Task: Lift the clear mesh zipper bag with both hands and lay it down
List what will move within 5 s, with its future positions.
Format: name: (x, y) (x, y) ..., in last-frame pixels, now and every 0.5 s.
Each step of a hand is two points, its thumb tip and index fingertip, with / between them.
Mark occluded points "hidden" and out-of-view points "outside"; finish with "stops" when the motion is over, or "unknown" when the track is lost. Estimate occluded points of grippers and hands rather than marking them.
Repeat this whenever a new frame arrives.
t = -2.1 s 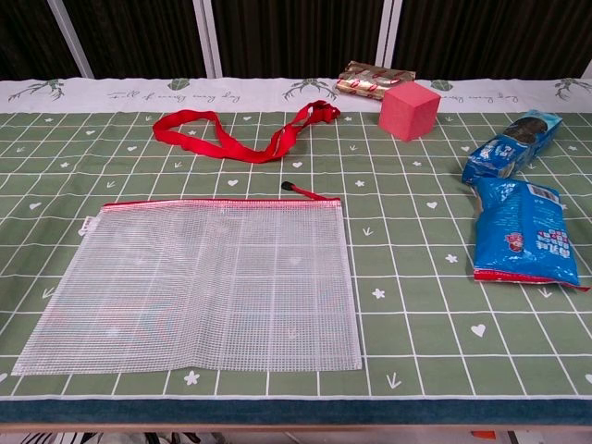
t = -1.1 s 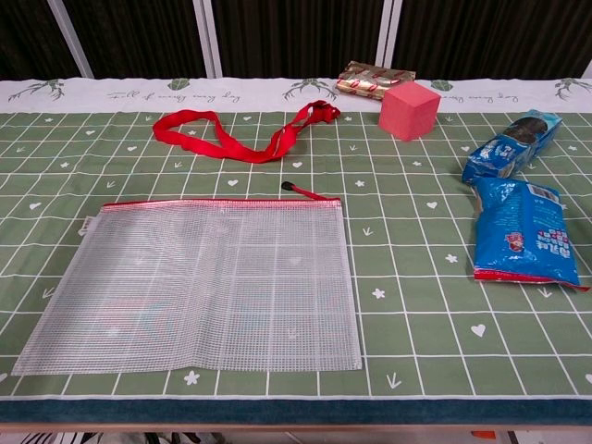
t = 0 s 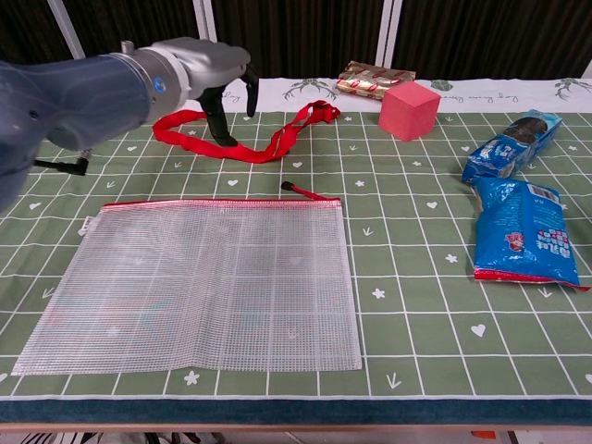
clear mesh zipper bag: (205, 282) (205, 282) (205, 282) (205, 282) (205, 282) (208, 280) (229, 265) (266, 243) (273, 236) (281, 226) (282, 223)
left robot hand: (233, 143)/(251, 114) (273, 179)/(288, 156) (291, 197)/(304, 182) (297, 198)/(307, 187) (297, 196)/(306, 186) (310, 179)/(318, 171) (337, 128)/(348, 119) (352, 84)/(366, 76) (352, 70)/(366, 61) (352, 57)/(367, 49) (350, 52)/(367, 43)
right robot hand: outside outside outside outside outside outside outside outside (438, 99)/(433, 117) (380, 93)/(367, 104) (371, 89)/(358, 100)

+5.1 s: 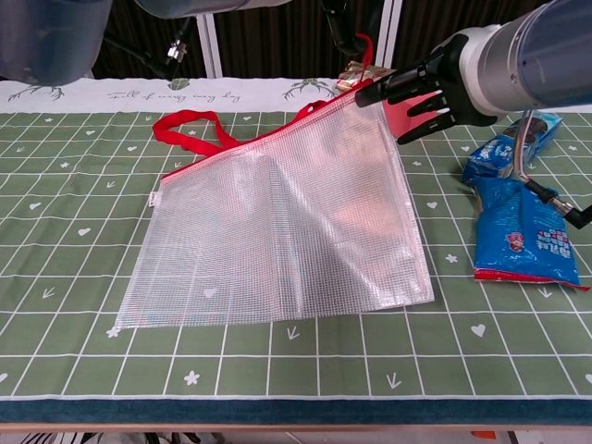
clear mesh zipper bag: (282, 223) (283, 222) (284, 220) (286, 216) (289, 212) (299, 196) (331, 190) (356, 186) (352, 154) (340, 127) (313, 98)
left robot hand: (350, 51)/(367, 43) (351, 50)/(368, 41) (352, 48)/(369, 39) (344, 48)/(362, 39) (331, 51)/(350, 41) (316, 60)/(337, 49) (309, 60)/(328, 49) (298, 58)/(319, 47) (277, 48)/(298, 38) (244, 30)/(265, 24) (190, 2)/(212, 0)
right robot hand: (370, 89)/(358, 99) (370, 86)/(360, 95) (370, 83)/(364, 91) (372, 78)/(366, 86) (373, 70)/(367, 79) (364, 40)/(359, 48) (367, 17)/(362, 27) (378, 0)/(373, 9) (398, 0)/(392, 3) (421, 0)/(414, 0) (441, 0)/(435, 0)

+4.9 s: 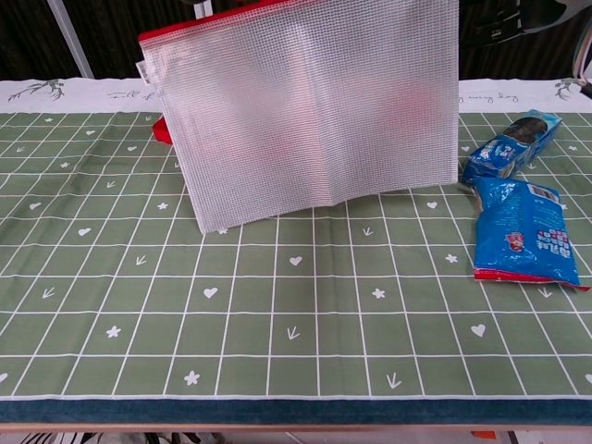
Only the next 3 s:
clear mesh zipper bag: (314, 104) (312, 81) (322, 73) (327, 67) (324, 105) (324, 155) (324, 155)
left robot hand: (190, 2)/(212, 0) outside outside outside (118, 7)/(140, 0) (85, 28)/(104, 0) outside
right robot hand: (438, 0)/(432, 0) (453, 0)/(446, 0) (468, 0)/(461, 0) (475, 0)/(469, 0) (446, 9)/(437, 20) (491, 32)/(481, 52) outside

